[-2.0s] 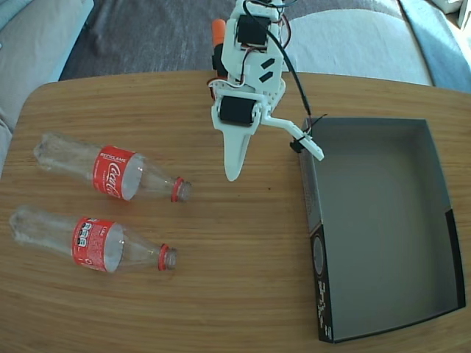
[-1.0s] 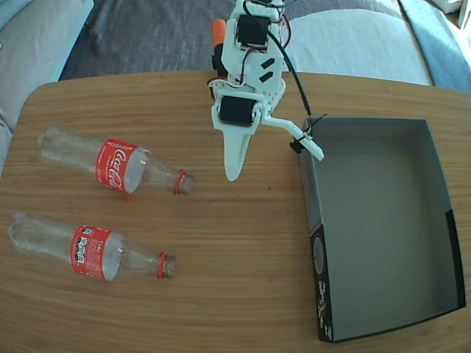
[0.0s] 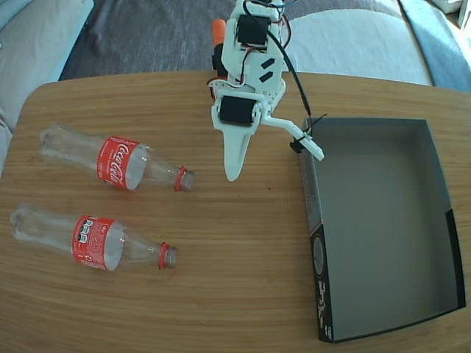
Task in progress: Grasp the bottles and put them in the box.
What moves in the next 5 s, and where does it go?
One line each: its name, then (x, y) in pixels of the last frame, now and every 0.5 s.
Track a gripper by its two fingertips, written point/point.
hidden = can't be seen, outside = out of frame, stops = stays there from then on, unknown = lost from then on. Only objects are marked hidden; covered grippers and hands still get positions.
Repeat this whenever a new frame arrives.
gripper: (234, 179)/(234, 179) (234, 179)/(234, 179) (234, 179)/(234, 179) (235, 174)/(235, 174) (232, 170)/(232, 170) (229, 169)/(226, 187) (177, 140)/(153, 177) (183, 146)/(161, 186) (193, 162)/(173, 225) (194, 199)/(178, 269) (182, 214)/(154, 276)

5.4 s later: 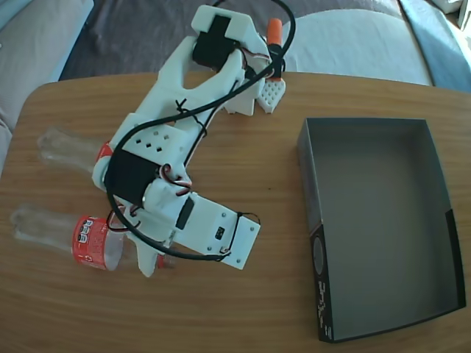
clear plastic bottle with red label: (91, 239) (91, 239) (91, 239) (91, 239) (91, 238) (92, 232) (90, 226) (87, 219) (84, 212) (66, 231) (52, 280)
clear plastic bottle with red label: (113, 163) (113, 164) (113, 165) (112, 165) (112, 166) (113, 164) (115, 161) (118, 157) (121, 153) (123, 149) (117, 159)
gripper: (181, 214)/(153, 272) (165, 218)/(143, 279) (153, 217)/(133, 276) (157, 231)/(139, 289) (168, 234)/(154, 292) (159, 229)/(142, 285) (153, 225)/(136, 269) (154, 227)/(147, 249) (154, 227)/(149, 241) (141, 243)/(136, 259) (138, 268)/(140, 284)

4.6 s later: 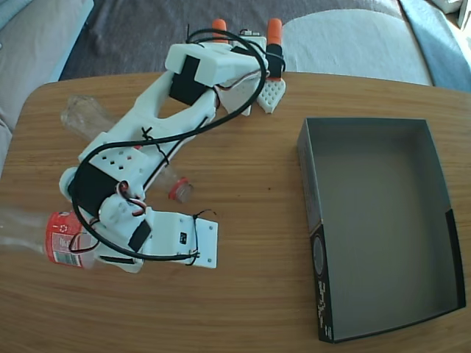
clear plastic bottle with red label: (59, 238) (56, 296) (193, 343) (339, 306) (362, 263) (383, 222) (394, 219) (382, 226) (374, 224) (369, 233) (363, 235)
clear plastic bottle with red label: (124, 149) (115, 162) (121, 152) (121, 153) (120, 154) (119, 156) (115, 160) (120, 154) (118, 157) stops
gripper: (140, 246)/(137, 262) (151, 277)/(156, 292) (257, 284)/(273, 296) (339, 231)/(358, 236) (357, 165)/(373, 166) (352, 134)/(367, 135) (363, 135)/(377, 136) (354, 146)/(367, 147) (337, 149)/(349, 149) (337, 156)/(350, 156) (333, 156)/(362, 159)

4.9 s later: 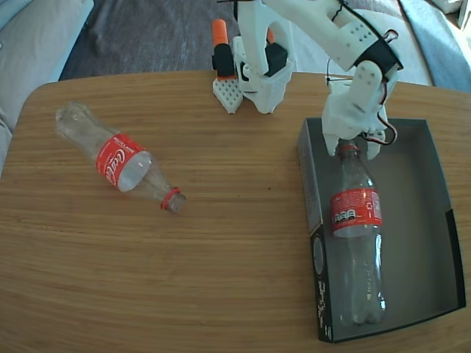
clear plastic bottle with red label: (358, 235) (376, 235) (375, 235) (366, 235) (372, 235) (372, 235) (372, 235) (372, 235) (372, 235) (372, 235) (377, 235)
gripper: (332, 156)/(363, 159) (359, 178)/(393, 186) (300, 204)/(312, 229) (244, 196)/(244, 197) (191, 181)/(190, 181) (195, 181)/(185, 195) (178, 175)/(144, 210) (185, 170)/(146, 209) (181, 172)/(141, 209) (176, 174)/(136, 208) (175, 181)/(135, 215)

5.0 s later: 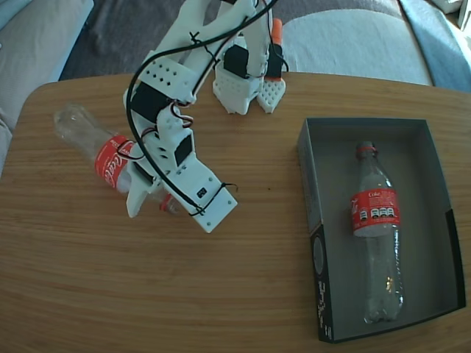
clear plastic bottle with red label: (116, 159) (116, 159) (116, 151) (116, 142) (94, 163) (211, 206) (380, 246) (458, 204) (460, 192) (443, 212) (443, 220)
gripper: (175, 181)/(136, 216) (176, 184)/(138, 219) (176, 186)/(155, 205) (177, 186)/(167, 195) (168, 200)/(159, 211) (211, 225)/(218, 241) (379, 177)/(398, 181) (424, 121)/(437, 119) (415, 124)/(427, 122) (402, 138)/(414, 137) (411, 143)/(423, 143)

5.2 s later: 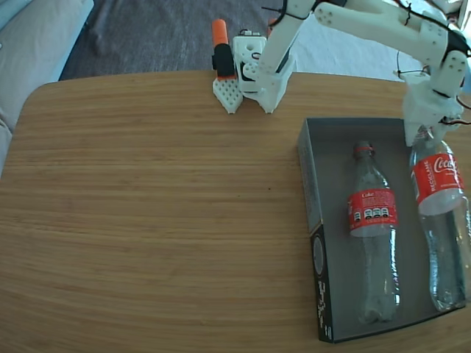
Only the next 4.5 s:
clear plastic bottle with red label: (374, 235) (377, 235) (374, 235) (363, 235) (356, 234) (358, 234) stops
clear plastic bottle with red label: (444, 221) (437, 223) (440, 223) (417, 233) (409, 235) stops
gripper: (414, 145)/(426, 146) (408, 149)/(420, 149) (409, 149)/(421, 150) (408, 154)/(438, 156) (399, 216)/(414, 225) (339, 228)/(339, 228) (286, 185)/(286, 185) (261, 172)/(261, 172) (252, 162)/(253, 162) (252, 160)/(252, 160)

